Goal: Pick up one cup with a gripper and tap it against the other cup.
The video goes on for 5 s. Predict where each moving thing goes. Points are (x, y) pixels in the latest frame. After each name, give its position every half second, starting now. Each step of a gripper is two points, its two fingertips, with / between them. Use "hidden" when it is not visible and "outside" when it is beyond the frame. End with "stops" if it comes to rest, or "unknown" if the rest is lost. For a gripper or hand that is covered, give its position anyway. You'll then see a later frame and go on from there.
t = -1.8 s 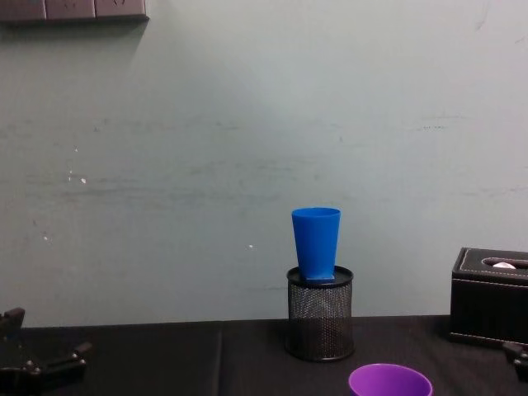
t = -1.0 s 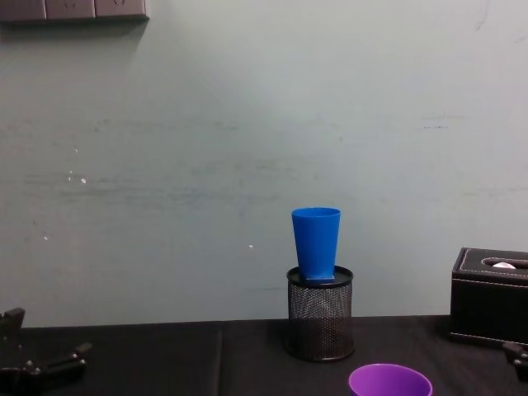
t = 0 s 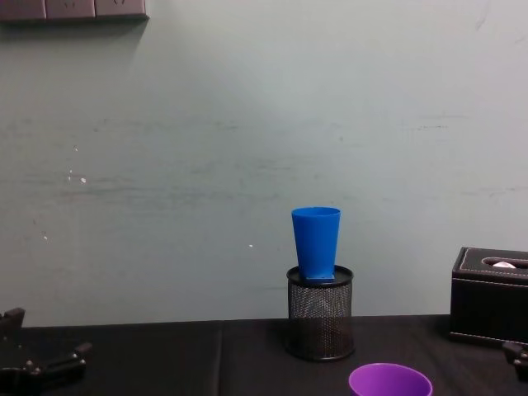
purple plastic cup: (390, 386) (390, 386) (390, 386) (390, 386) (390, 386) (390, 386) (388, 385) (387, 384) (389, 384) (389, 380) (392, 368)
robot's right gripper: (509, 353)/outside (509, 353)/outside (523, 347)/outside outside outside outside outside/(426, 388) outside/(400, 377) outside/(397, 380) outside/(392, 383) (367, 388)/(397, 358)

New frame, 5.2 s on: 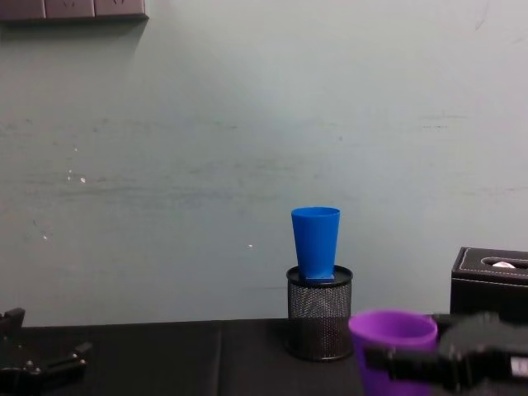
purple plastic cup: (393, 363) (390, 302) (387, 263) (385, 257) stops
robot's right gripper: (367, 349)/(398, 323) (366, 271)/(398, 256) (357, 234)/(389, 222) stops

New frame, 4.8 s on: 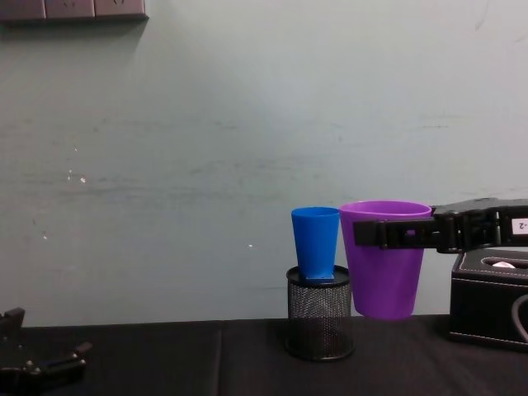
purple plastic cup: (385, 257) (385, 257) (385, 257) (385, 257) (376, 247) (349, 223) (330, 213) (322, 213) (320, 212) stops
robot's right gripper: (357, 235)/(390, 222) (357, 235)/(390, 222) (357, 235)/(390, 222) (357, 235)/(390, 222) (352, 227)/(385, 216) (320, 197)/(355, 192) (300, 190)/(336, 187) (298, 193)/(334, 190) (300, 191)/(336, 187) (295, 191)/(331, 187) (297, 187)/(332, 184)

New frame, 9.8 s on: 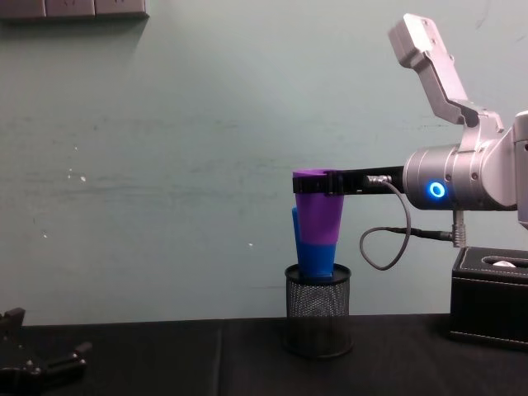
purple plastic cup: (318, 205) (318, 213) (317, 220) (324, 231) (340, 249) (357, 266) (367, 276) stops
robot's right gripper: (297, 186)/(333, 183) (296, 187)/(332, 184) (288, 198)/(324, 194) (307, 206)/(338, 199) (341, 234)/(366, 223) (344, 256)/(365, 240) stops

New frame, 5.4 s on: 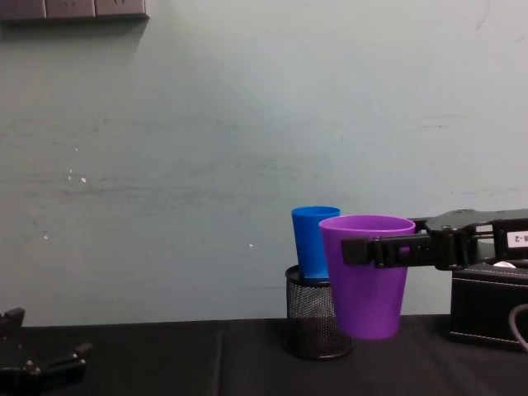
purple plastic cup: (368, 275) (368, 275) (368, 318) (370, 357) (370, 377) (368, 383) (369, 383) (373, 385) stops
robot's right gripper: (345, 253)/(367, 237) (345, 253)/(367, 237) (346, 308)/(369, 286) (348, 358)/(370, 329) (349, 394)/(372, 364) outside/(369, 380) outside/(372, 375) (342, 390)/(374, 349) (374, 314)/(423, 292) (408, 345)/(468, 327) (405, 347)/(464, 329)

